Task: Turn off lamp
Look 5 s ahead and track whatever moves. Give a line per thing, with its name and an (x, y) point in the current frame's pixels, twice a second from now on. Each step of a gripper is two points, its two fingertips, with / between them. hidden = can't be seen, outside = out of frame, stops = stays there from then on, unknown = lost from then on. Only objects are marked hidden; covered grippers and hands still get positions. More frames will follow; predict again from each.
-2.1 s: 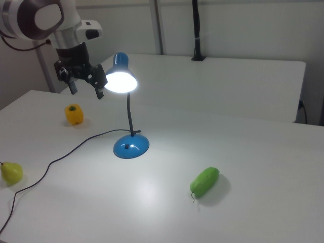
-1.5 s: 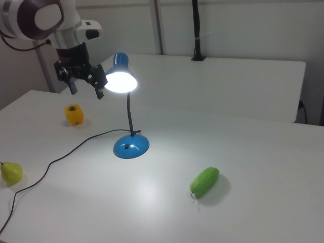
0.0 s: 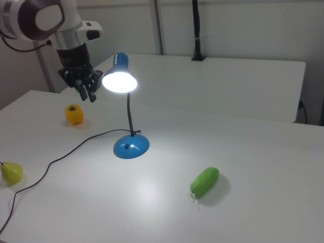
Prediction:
gripper: (94, 100)/(86, 99) (91, 101)/(88, 100) (88, 102)/(88, 102) (87, 103)/(86, 103) (75, 115)/(75, 115) (75, 138)/(74, 138) (85, 158)/(85, 158) (98, 155)/(98, 155) (113, 152)/(113, 152) (123, 148)/(122, 148) (127, 147)/(126, 147)

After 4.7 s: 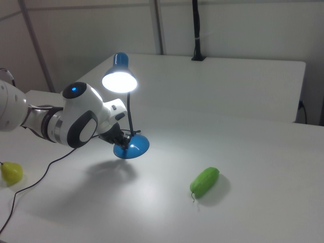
gripper: (125, 148)/(125, 148) (127, 146)/(127, 146) (127, 147)/(127, 147) (127, 148)/(127, 148) (126, 154)/(126, 154) (110, 156)/(106, 156) (98, 143)/(80, 135) (92, 113)/(76, 104) (88, 95)/(71, 86) (101, 94)/(77, 91) (101, 96)/(76, 93)

